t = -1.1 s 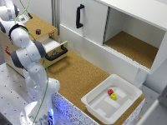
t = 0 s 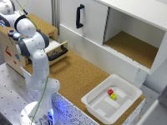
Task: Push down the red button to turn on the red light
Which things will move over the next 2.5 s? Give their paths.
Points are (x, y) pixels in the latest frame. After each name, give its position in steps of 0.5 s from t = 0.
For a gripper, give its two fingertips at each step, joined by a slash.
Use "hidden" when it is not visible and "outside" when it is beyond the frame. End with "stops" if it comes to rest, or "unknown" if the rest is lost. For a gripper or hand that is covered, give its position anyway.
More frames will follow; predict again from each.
gripper: (10, 23)/(4, 26) (7, 25)/(6, 25) (8, 25)/(8, 25) (10, 27)/(10, 27) (8, 26)/(8, 26) (10, 20)/(6, 22)

